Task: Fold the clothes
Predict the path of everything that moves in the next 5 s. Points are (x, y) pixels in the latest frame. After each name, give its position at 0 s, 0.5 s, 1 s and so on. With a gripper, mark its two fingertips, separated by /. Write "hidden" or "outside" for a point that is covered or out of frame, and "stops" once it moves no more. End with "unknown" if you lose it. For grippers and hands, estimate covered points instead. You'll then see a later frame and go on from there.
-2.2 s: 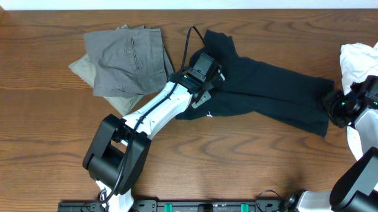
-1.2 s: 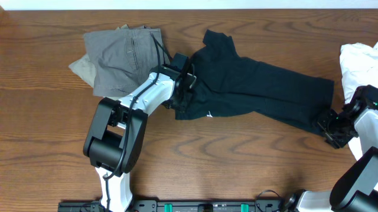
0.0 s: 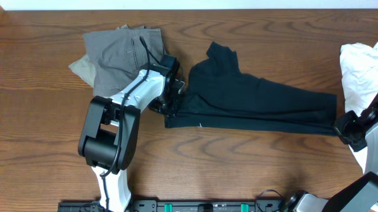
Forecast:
robot's left gripper: (167, 114)/(168, 115) (156, 111)/(170, 116) (164, 107)/(178, 110) (161, 93)/(181, 97) (159, 90)/(183, 95) (161, 93)/(185, 98) (165, 70)/(193, 77) (168, 72)/(196, 79) (186, 48)/(210, 57) (198, 42)/(216, 51) (211, 47)/(225, 56)
robot's right gripper: (340, 135)/(340, 135) (337, 134)/(345, 145) (319, 103)/(328, 112) (312, 100)/(323, 111) (309, 98)/(321, 112) (308, 98)/(321, 112) (303, 95)/(316, 109) (294, 95)/(308, 107) (282, 93)/(298, 100) (276, 95)/(293, 100) (277, 98)/(294, 104)

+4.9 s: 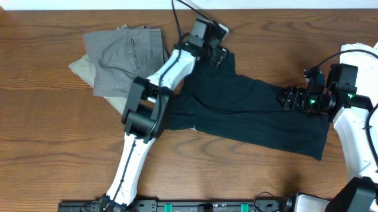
black t-shirt: (246, 108) (246, 108) (246, 109) (246, 111) (246, 111) (246, 112) (245, 116) (242, 121) (241, 124) stops
robot's left gripper: (210, 47)/(225, 56) (217, 52)/(217, 53) (214, 47)/(214, 47) (208, 67)/(209, 67) (206, 68)/(207, 69) (204, 66)/(204, 66) (196, 74)/(197, 74) (187, 89)/(187, 90) (181, 103)/(183, 104) (175, 102)/(183, 108) (177, 94)/(186, 99)
robot's right gripper: (277, 98)/(294, 103) (278, 98)/(294, 104) (291, 91)/(309, 99) (324, 89)/(339, 100) (320, 93)/(332, 101) (326, 101)/(326, 101) (330, 111)/(330, 111) (339, 127)/(339, 127) (339, 131)/(339, 131) (331, 126)/(347, 138) (318, 123)/(336, 139)

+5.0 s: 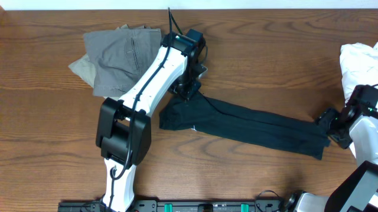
black t-shirt: (241, 124) (241, 124) (241, 124) (241, 124) (241, 124) (241, 124) (241, 124) (241, 124) (245, 124) (257, 121) (244, 119)
robot's left gripper: (177, 95)/(185, 101) (152, 67)/(173, 73) (140, 63)/(168, 70) stops
robot's right gripper: (320, 123)/(337, 138) (321, 127)/(336, 145) (317, 130)/(333, 150) (315, 131)/(331, 152) (313, 132)/(329, 152) (313, 132)/(329, 152) (308, 135)/(324, 153) (312, 134)/(322, 144) (314, 141)/(314, 141) (342, 124)/(342, 124) (293, 102)/(293, 102)

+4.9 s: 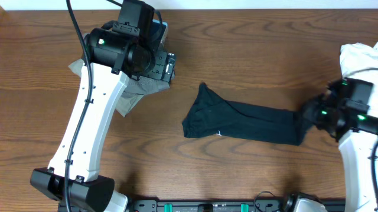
black t-shirt: (247, 120) (231, 117) (220, 116) (213, 116) stops
robot's left gripper: (139, 64)/(169, 70) (139, 64)/(169, 70) (139, 64)/(169, 70) (139, 64)/(169, 70) (139, 64)/(169, 70) (138, 62)/(170, 68) (144, 62)/(176, 68) stops
robot's right gripper: (304, 108)/(304, 108) (240, 91)/(240, 91) (204, 100)/(208, 100) (192, 105)/(193, 104) (186, 113)/(192, 110) (240, 96)/(248, 98) (254, 97)/(266, 98) (257, 100)/(271, 102) (257, 103)/(271, 105) stops

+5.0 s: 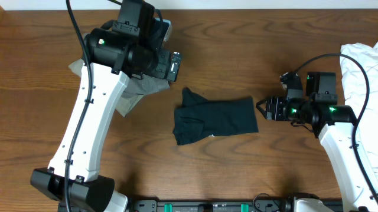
black t-shirt: (213, 118) (213, 118) (213, 118) (213, 118) (214, 118) (220, 116) (226, 115) (233, 116) (238, 118) (240, 120) (242, 121)
robot's left gripper: (144, 62)/(176, 69) (137, 83)/(170, 89) (155, 111)/(182, 113) (170, 124)/(193, 123) (181, 127)/(200, 122) (192, 122)/(194, 121) (209, 113)/(210, 113) (238, 119)/(239, 119) (240, 116)/(242, 116) (237, 122)/(253, 127) (245, 114)/(261, 120)
robot's right gripper: (257, 105)/(272, 106) (257, 106)/(273, 107) (257, 107)/(273, 108) (257, 104)/(273, 104) (257, 98)/(260, 97) (244, 113)/(244, 113) (242, 112)/(242, 112) (242, 112)/(242, 112) (242, 112)/(243, 112) (245, 117)/(249, 117) (257, 108)/(260, 108)

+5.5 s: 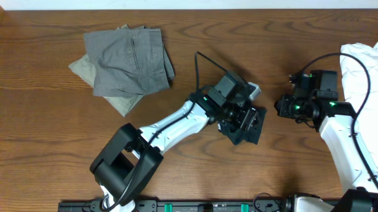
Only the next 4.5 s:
black t-shirt: (243, 123) (244, 123) (245, 122) (248, 125) (248, 125) (208, 94) (168, 63) (134, 41) (124, 53) (116, 64)
folded grey trousers: (127, 62) (127, 62) (127, 62) (127, 62) (127, 62) (127, 62) (127, 62) (126, 62) (123, 65) (121, 67)
folded khaki garment: (116, 71) (116, 71) (116, 71) (116, 71) (116, 71) (116, 71) (116, 71) (115, 71) (113, 74) (110, 77)
robot's left gripper: (248, 116)/(262, 122) (244, 121)/(261, 133) (207, 91)/(229, 101) (203, 101)/(223, 107) (225, 116)/(241, 119) (244, 122)/(246, 123) (218, 89)/(219, 89) (121, 51)/(121, 50) (100, 85)/(120, 74) (93, 54)/(94, 54)
robot's right gripper: (276, 104)/(279, 105) (271, 102)/(276, 103) (244, 105)/(249, 104) (256, 123)/(259, 123) (256, 122)/(261, 123) (257, 122)/(261, 123) (279, 104)/(284, 105) (283, 101)/(287, 102) (283, 101)/(287, 102) (283, 95)/(288, 97)

